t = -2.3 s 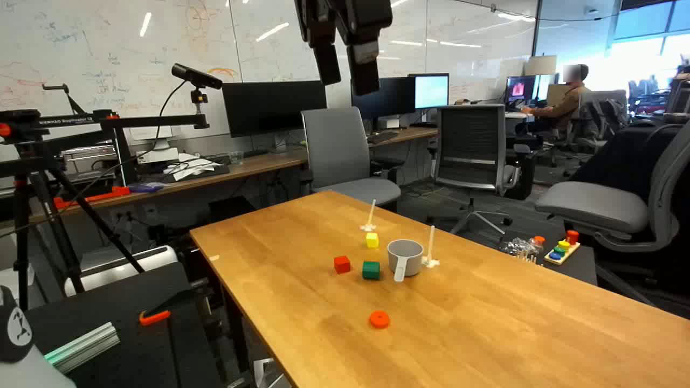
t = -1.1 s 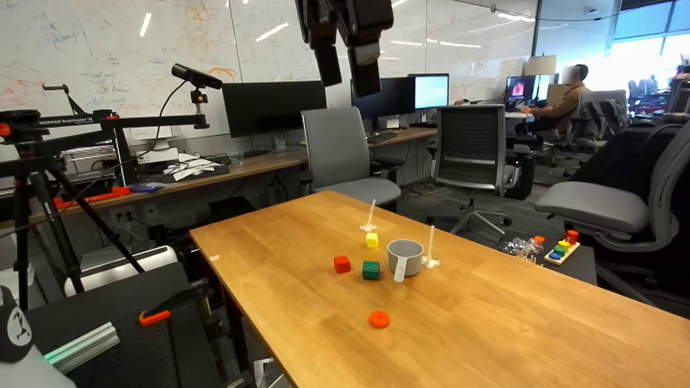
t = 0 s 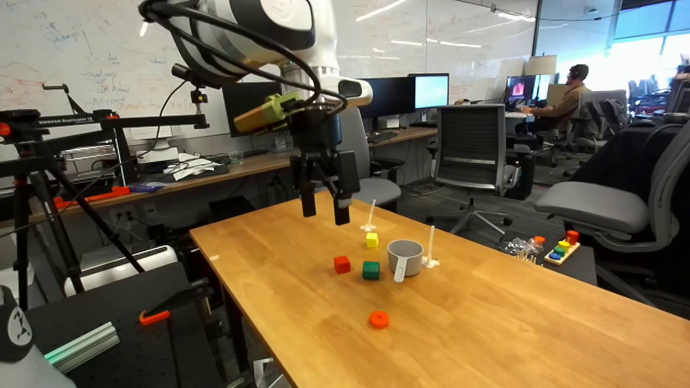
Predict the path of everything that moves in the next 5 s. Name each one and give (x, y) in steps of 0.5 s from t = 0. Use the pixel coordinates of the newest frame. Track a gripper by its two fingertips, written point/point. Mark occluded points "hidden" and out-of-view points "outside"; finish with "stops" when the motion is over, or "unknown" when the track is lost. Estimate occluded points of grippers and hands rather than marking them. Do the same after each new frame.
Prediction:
red cube: (342, 264) (342, 264) (342, 264) (342, 264) (342, 264) (342, 264) (342, 264) (342, 264) (342, 264) (344, 264) (359, 244)
gripper: (342, 224)/(311, 217) (342, 229)/(310, 222) (349, 227)/(310, 223) (362, 236)/(320, 234) (361, 240)/(321, 239) (354, 239)/(315, 241) (358, 239)/(322, 243) (359, 248)/(325, 252) (354, 257)/(322, 260) (355, 264)/(333, 266) (362, 254)/(349, 256)

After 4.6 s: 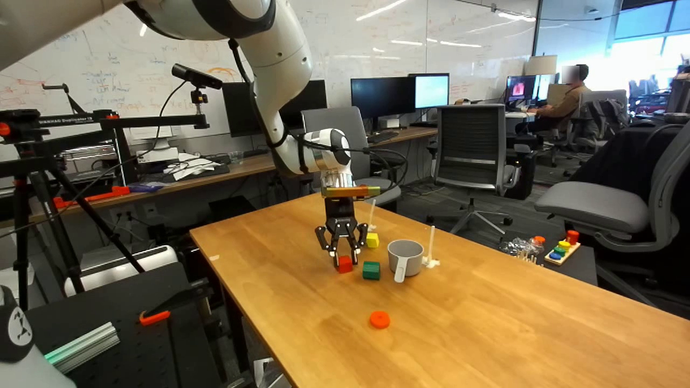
red cube: (344, 264) (363, 239) (375, 230) (385, 230) (395, 230) (400, 245) (402, 258) stops
gripper: (355, 264)/(337, 266) (367, 247)/(353, 249) (401, 203)/(387, 206) (405, 227)/(390, 230) (404, 232)/(389, 235) (410, 226)/(395, 229) (420, 225)/(385, 230) (391, 221)/(358, 225) (373, 215)/(342, 219) (377, 214)/(345, 217) (381, 213)/(349, 216)

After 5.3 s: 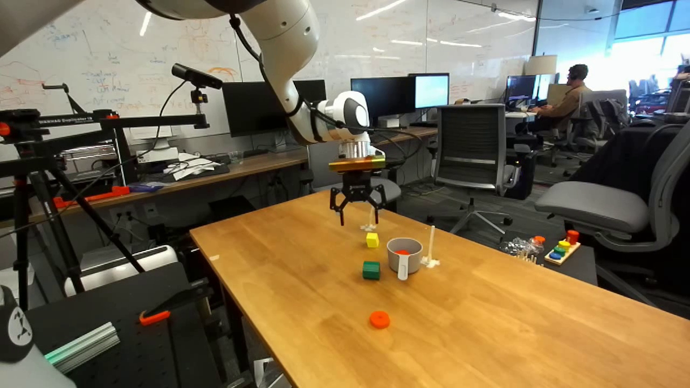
yellow cube: (372, 240) (372, 240) (372, 240) (374, 239) (382, 232) (390, 225) (398, 219) (406, 213) (400, 220) (390, 231) (391, 233)
gripper: (376, 223)/(345, 225) (382, 232)/(353, 233) (389, 235)/(361, 236) (388, 240)/(369, 241) (390, 240)/(381, 241) (396, 236)/(387, 236) (412, 207)/(402, 208) (423, 206)/(413, 208) (408, 221)/(397, 223) (402, 229)/(391, 231) (402, 233)/(391, 234)

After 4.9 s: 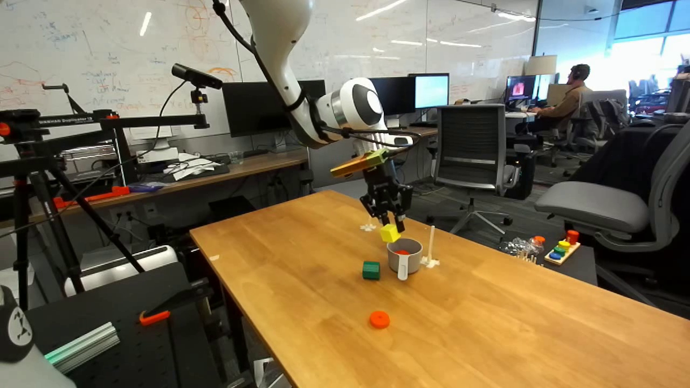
yellow cube: (389, 233) (397, 235) (402, 239) (404, 242) stops
gripper: (401, 231)/(390, 233) (408, 233)/(398, 235) (419, 231)/(396, 234) (412, 221)/(383, 227) (385, 201)/(356, 209) (352, 214)/(320, 210) (362, 240)/(330, 228) (378, 249)/(340, 245) (392, 253)/(355, 254) (393, 258)/(356, 259) (391, 263)/(355, 263)

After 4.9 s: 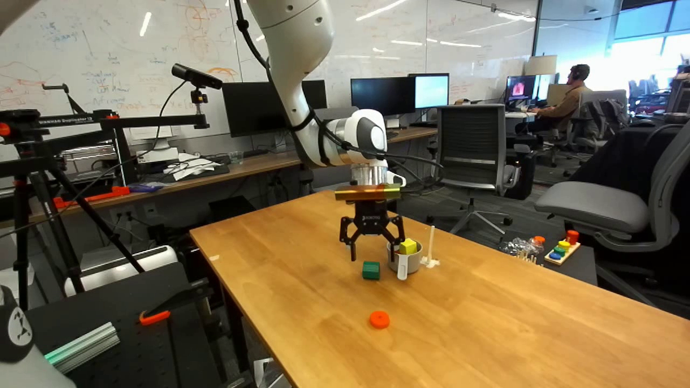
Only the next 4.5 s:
green cube: (371, 271) (370, 269) (369, 268) (381, 245) (390, 226) (390, 224) (394, 228) (401, 233) (407, 240) (410, 244)
gripper: (392, 261)/(355, 261) (386, 271)/(354, 268) (378, 274)/(362, 272) (388, 255)/(373, 253) (401, 229)/(385, 229) (399, 229)/(384, 228) (404, 236)/(389, 234) (412, 240)/(397, 238) (418, 239)/(389, 235) (418, 239)/(386, 235)

